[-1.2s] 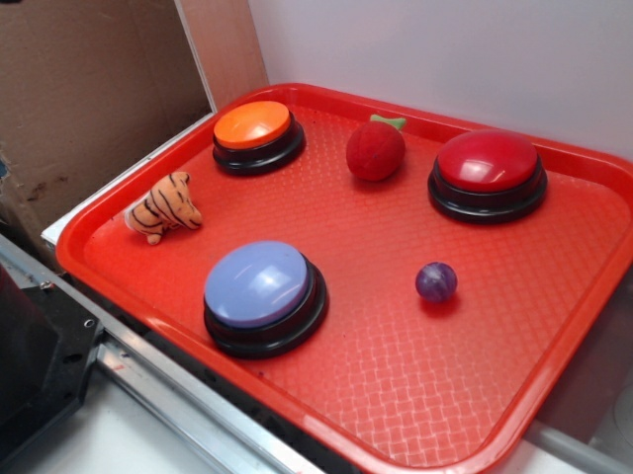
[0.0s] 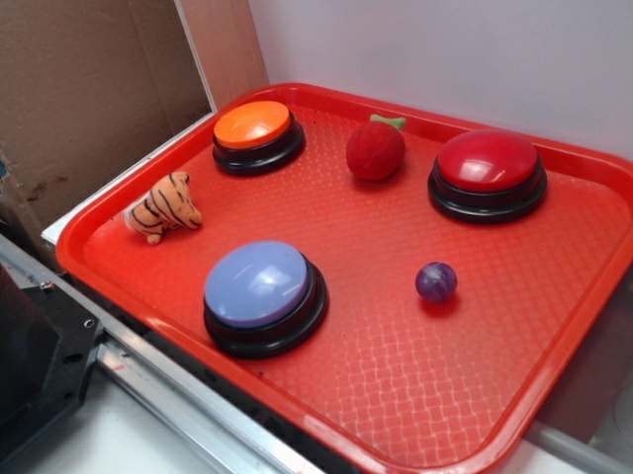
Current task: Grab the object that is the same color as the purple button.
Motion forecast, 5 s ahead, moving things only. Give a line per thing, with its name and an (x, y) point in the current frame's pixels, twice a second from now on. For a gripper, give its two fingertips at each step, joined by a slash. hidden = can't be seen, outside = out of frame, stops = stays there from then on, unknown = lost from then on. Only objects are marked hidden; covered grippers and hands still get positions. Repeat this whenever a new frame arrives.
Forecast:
purple marbled ball: (436, 282) (436, 282) (436, 282) (436, 282) (436, 282) (436, 282) hidden hidden (433, 282) (330, 134) hidden
robot's right gripper: outside (407, 10)/(402, 96) (398, 36)/(383, 117) (315, 70)/(298, 131) (399, 198)/(403, 255) (453, 243)/(456, 309) (429, 249)/(433, 310) (444, 277)/(450, 322) (437, 285)/(444, 325) (342, 154)/(375, 184) outside

